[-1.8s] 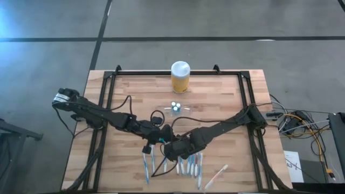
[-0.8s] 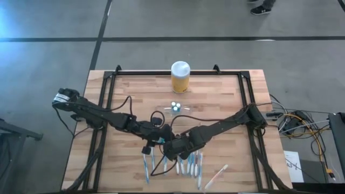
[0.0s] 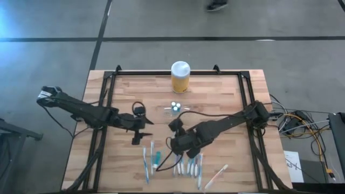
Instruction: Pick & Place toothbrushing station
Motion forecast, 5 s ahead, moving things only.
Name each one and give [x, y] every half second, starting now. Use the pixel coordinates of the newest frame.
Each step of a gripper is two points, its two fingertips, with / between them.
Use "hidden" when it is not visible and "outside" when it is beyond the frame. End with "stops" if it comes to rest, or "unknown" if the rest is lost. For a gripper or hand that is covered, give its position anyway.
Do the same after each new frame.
teal toothpaste tube with white cap: [157, 160] [154, 160] [153, 160] [153, 160] [153, 161] [155, 161] [157, 161] [159, 158] [160, 151] [163, 143] [170, 127]
robot's left gripper: [154, 124]/[153, 134] [149, 127]/[148, 134] [149, 125]/[149, 125] [145, 119]/[145, 119] [145, 121]/[145, 121] [145, 121]/[145, 121] [145, 121]/[145, 121] [145, 122]/[145, 122] [145, 122]/[145, 123] stops
robot's right gripper: [176, 137]/[176, 137] [170, 146]/[170, 146] [166, 156]/[162, 153] [163, 157]/[156, 156] [158, 158]/[152, 158] [157, 160]/[148, 160] [158, 156]/[150, 156] [163, 154]/[160, 153] [164, 148]/[162, 148] [165, 139]/[163, 138] [172, 127]/[170, 125]

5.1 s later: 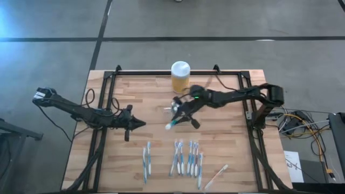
teal toothpaste tube with white cap: [172, 124] [178, 117] [179, 117] [179, 117] [179, 116] [179, 116] [178, 113] [178, 110] [178, 109] [178, 107] [179, 105]
robot's left gripper: [145, 123]/[145, 124] [158, 116]/[158, 117] [172, 107]/[175, 118] [176, 108]/[178, 119] [179, 110]/[180, 117] [179, 112]/[180, 116] [177, 107]/[177, 111] [177, 103]/[178, 106] [180, 103]/[181, 106] [180, 100]/[181, 103] [177, 99]/[179, 101]
robot's right gripper: [173, 124]/[172, 122] [180, 119]/[179, 116] [180, 119]/[180, 117] [180, 119]/[180, 116] [180, 119]/[179, 116] [180, 119]/[179, 116] [182, 124]/[179, 116] [194, 121]/[192, 115] [205, 112]/[205, 112] stops

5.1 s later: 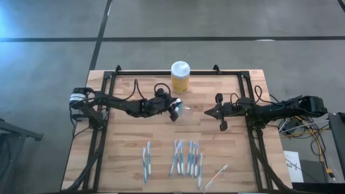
teal toothpaste tube with white cap: [179, 105] [180, 108] [181, 109] stops
robot's left gripper: [179, 100]/[180, 102] [180, 105]/[181, 108] [180, 105]/[181, 108] [182, 106]/[183, 109] [181, 102]/[183, 110] [160, 104]/[162, 109] [149, 110]/[149, 110] [153, 110]/[153, 110] [161, 111]/[161, 111] [163, 111]/[163, 111] [159, 117]/[159, 117]
robot's right gripper: [204, 112]/[204, 112] [204, 112]/[204, 112] [204, 112]/[204, 112] [204, 112]/[204, 112] [204, 113]/[204, 113] [203, 114]/[203, 113] [198, 120]/[198, 120] [194, 122]/[194, 122] [191, 118]/[191, 117] [190, 114]/[190, 114] [194, 117]/[194, 117]

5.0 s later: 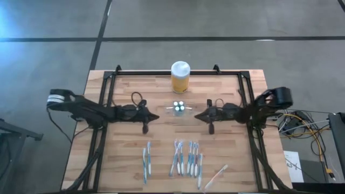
wrapped blue and white toothbrush: [149, 158] [149, 158] [149, 158] [149, 158] [149, 158] [149, 158] [149, 158] [149, 158] [149, 158] [149, 157] [151, 151]
robot's left gripper: [159, 117]/[159, 117] [149, 115]/[149, 115] [142, 112]/[142, 112] [139, 110]/[139, 110] [140, 110]/[140, 110] [144, 117]/[144, 117] [146, 138]/[147, 139] [146, 150]/[151, 155] [147, 149]/[152, 155] [149, 146]/[154, 152] [154, 142]/[154, 142]
robot's right gripper: [194, 117]/[194, 117] [206, 108]/[206, 108] [220, 105]/[220, 105] stops

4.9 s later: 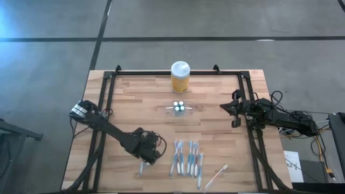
wrapped blue and white toothbrush: [150, 151] [151, 151] [153, 150] [154, 149] [155, 149] [155, 149] [155, 143] [153, 134] [161, 110] [165, 101] [171, 101]
wrapped blue and white toothbrush: [143, 160] [143, 160] [143, 160] [143, 160] [143, 160] [143, 160] [132, 147] [114, 126] [111, 122] stops
robot's left gripper: [154, 142]/[154, 143] [154, 143]/[156, 144] [155, 141]/[159, 146] [159, 140]/[162, 146] [161, 138]/[165, 144] [159, 139]/[163, 144] [161, 141]/[162, 143] [166, 128]/[166, 128] [163, 102]/[163, 102] [166, 95]/[166, 95] [171, 96]/[171, 96]

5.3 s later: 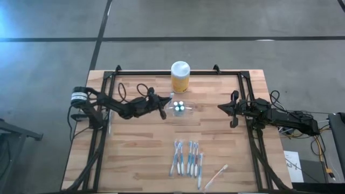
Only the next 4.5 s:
wrapped blue and white toothbrush: [111, 122] [111, 122] [111, 122] [111, 122] [111, 122] [111, 122] [111, 122] [113, 124] [126, 132] [134, 141]
robot's left gripper: [171, 97]/[171, 97] [171, 101]/[172, 103] [155, 114]/[157, 119] [123, 125]/[127, 129] [116, 128]/[120, 132] [112, 129]/[116, 133] [111, 131]/[113, 133] [112, 135]/[112, 136] [128, 144]/[129, 144] [140, 147]/[140, 148]

